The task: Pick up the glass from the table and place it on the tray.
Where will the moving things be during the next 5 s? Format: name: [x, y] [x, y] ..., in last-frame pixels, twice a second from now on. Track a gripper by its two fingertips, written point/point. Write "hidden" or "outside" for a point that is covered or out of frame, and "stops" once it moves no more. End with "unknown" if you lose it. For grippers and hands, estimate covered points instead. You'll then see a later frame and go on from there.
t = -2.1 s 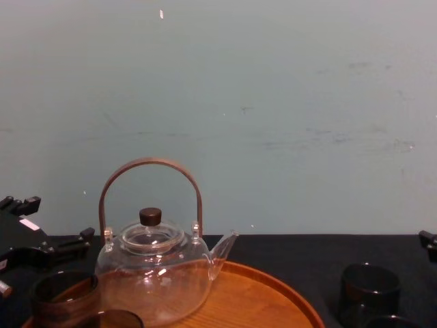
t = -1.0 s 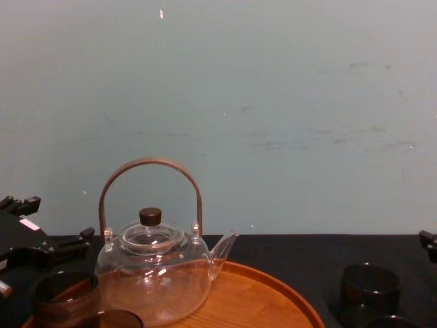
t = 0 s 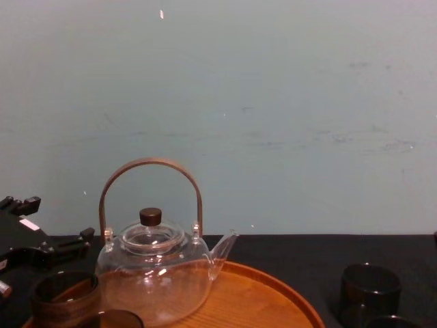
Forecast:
right gripper: [436, 209]/[436, 238] outside outside outside outside outside outside [421, 321]/[391, 327] [408, 327]/[376, 327] [405, 327]/[374, 327] [404, 327]/[372, 327]

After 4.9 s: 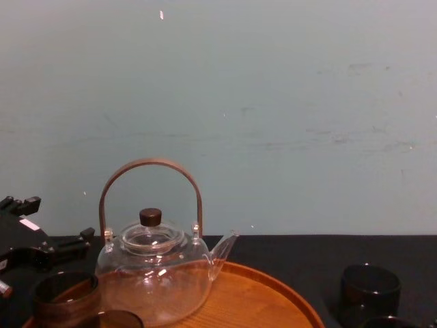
dark tinted glass: [389, 324] [389, 324] [387, 323] [367, 321] [321, 320] [288, 320] [265, 321] [253, 322] [250, 324] [250, 324] [244, 327]
right gripper: [404, 327]/[372, 327] [404, 327]/[372, 327] [402, 325]/[370, 327] [381, 319]/[348, 327] [336, 312]/[300, 327] [304, 310]/[265, 327] [279, 312]/[239, 327] [267, 314]/[227, 327] [264, 321]/[223, 327] [264, 321]/[223, 327] [269, 310]/[228, 327]

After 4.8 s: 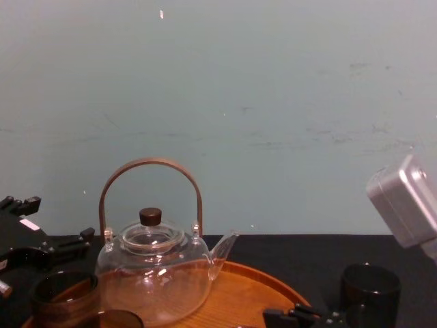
right gripper: [266, 318]/[224, 327] [274, 297]/[234, 327] [326, 256]/[289, 313] [423, 284]/[391, 327] [431, 277]/[397, 311] [433, 270]/[397, 297] [413, 266]/[374, 290] [397, 260]/[357, 285] [386, 261]/[347, 284] [381, 262]/[345, 284] [381, 262]/[345, 284]

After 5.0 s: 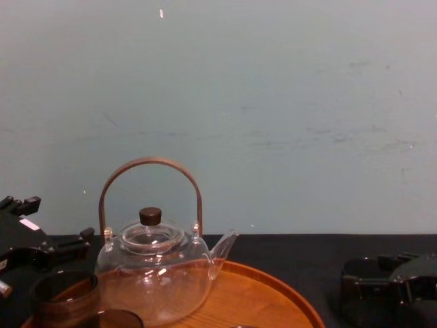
dark tinted glass: [369, 292] [369, 285] [346, 268] [323, 255] [302, 261] [284, 270] [279, 282] [273, 289] [270, 295] [267, 306] [267, 306]
right gripper: [381, 262]/[345, 284] [381, 256]/[345, 277] [358, 235]/[322, 260] [336, 219]/[299, 248] [314, 224]/[277, 256] [295, 232]/[258, 266] [289, 243]/[253, 279] [283, 251]/[247, 288] [280, 257]/[244, 294] [281, 256]/[242, 297] [292, 224]/[253, 261]

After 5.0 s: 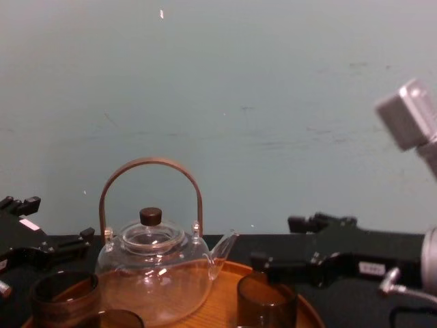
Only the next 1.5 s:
right gripper: [292, 224]/[253, 261] [373, 186]/[335, 219] [404, 192]/[366, 224] [428, 197]/[391, 227]

